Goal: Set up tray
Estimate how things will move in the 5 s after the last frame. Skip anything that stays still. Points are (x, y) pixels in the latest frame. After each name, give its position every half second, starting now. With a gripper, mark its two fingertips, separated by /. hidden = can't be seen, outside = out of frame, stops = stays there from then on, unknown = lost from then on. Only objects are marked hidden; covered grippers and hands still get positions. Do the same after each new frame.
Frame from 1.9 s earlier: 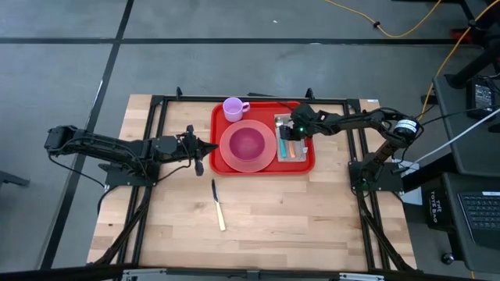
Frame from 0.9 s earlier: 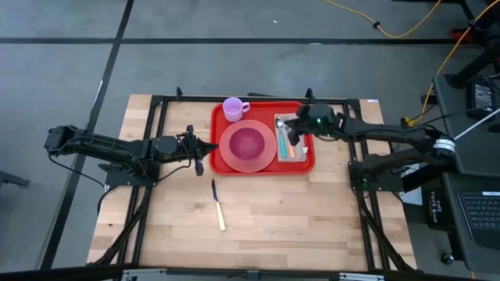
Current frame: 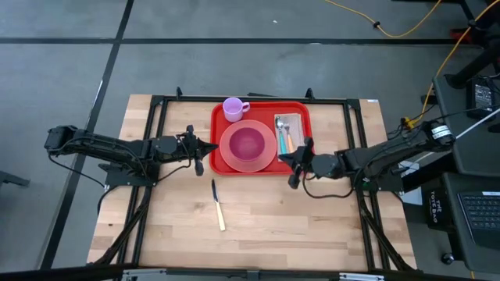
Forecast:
robot's left gripper: (218, 146)/(218, 146) (219, 147)/(219, 147) (221, 175)/(221, 175) (212, 188)/(212, 188) (213, 194)/(213, 195) (220, 191)/(215, 197) (221, 197)/(214, 204) (221, 203)/(214, 209) (218, 203)/(213, 208) (217, 205)/(216, 207) (216, 202)/(216, 203)
robot's right gripper: (279, 157)/(279, 156) (272, 157)/(272, 157) (264, 156)/(264, 156) (263, 159)/(264, 159) (263, 164)/(264, 163) stops

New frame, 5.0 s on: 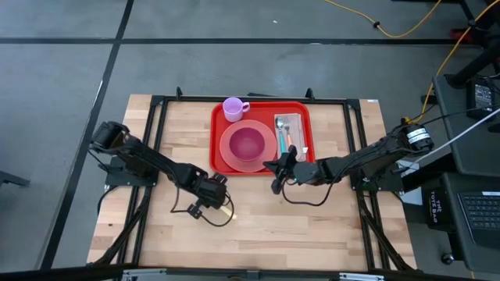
knife with pale yellow handle: (215, 201) (217, 183) (221, 173) (226, 167) (232, 165) (233, 165) (233, 164) (234, 164) (234, 160) stops
robot's left gripper: (216, 202)/(216, 203) (220, 186)/(219, 187) (225, 168)/(224, 169) (229, 169)/(229, 170) (234, 167)/(233, 168) (234, 165)/(233, 166) (234, 165)/(233, 166) (234, 165)/(234, 166) (234, 158)/(234, 159) stops
robot's right gripper: (263, 164)/(263, 164) (263, 166)/(263, 165) (262, 165)/(262, 164) (258, 172)/(258, 172) (259, 175)/(259, 175) (261, 178)/(261, 177) (262, 178)/(262, 178) (261, 178)/(261, 178) (260, 173)/(260, 168) (254, 171)/(255, 162) (243, 169)/(244, 160)

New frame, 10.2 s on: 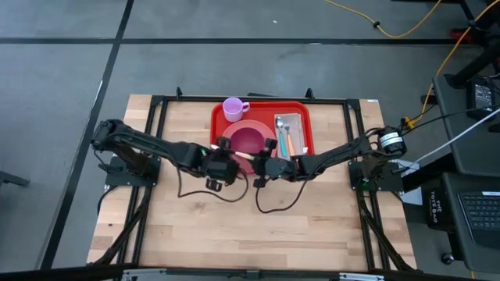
knife with pale yellow handle: (237, 153) (243, 148) (253, 142) (272, 136) (290, 129) (297, 128) (304, 126) (302, 131) (301, 135) (299, 138) (298, 140)
robot's left gripper: (232, 159)/(231, 165) (222, 163)/(222, 163) (219, 170)/(219, 171) stops
robot's right gripper: (247, 159)/(248, 155) (253, 157)/(254, 153) (266, 149)/(269, 146) (284, 149)/(287, 146) (297, 142)/(300, 139) (304, 141)/(307, 140) (304, 137)/(307, 136) (302, 144)/(306, 143) (300, 146)/(304, 146) stops

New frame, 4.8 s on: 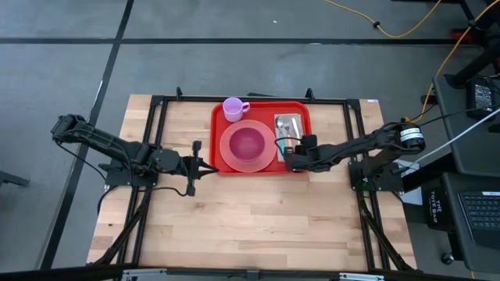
robot's left gripper: (219, 170)/(219, 170) (219, 170)/(219, 170) (219, 170)/(219, 170) (219, 170)/(219, 170) (219, 170)/(219, 170) (219, 170)/(219, 170) (219, 166)/(219, 166) (205, 154)/(205, 154) (199, 148)/(199, 148) (196, 147)/(197, 147) (198, 143)/(198, 143)
robot's right gripper: (298, 146)/(302, 146) (296, 148)/(300, 148) (296, 149)/(301, 149) (298, 148)/(304, 147) (291, 143)/(296, 142) (289, 138)/(289, 137) (279, 158)/(279, 158) (277, 158)/(278, 157) (284, 152)/(284, 151) (305, 149)/(305, 148) (310, 151)/(310, 151)

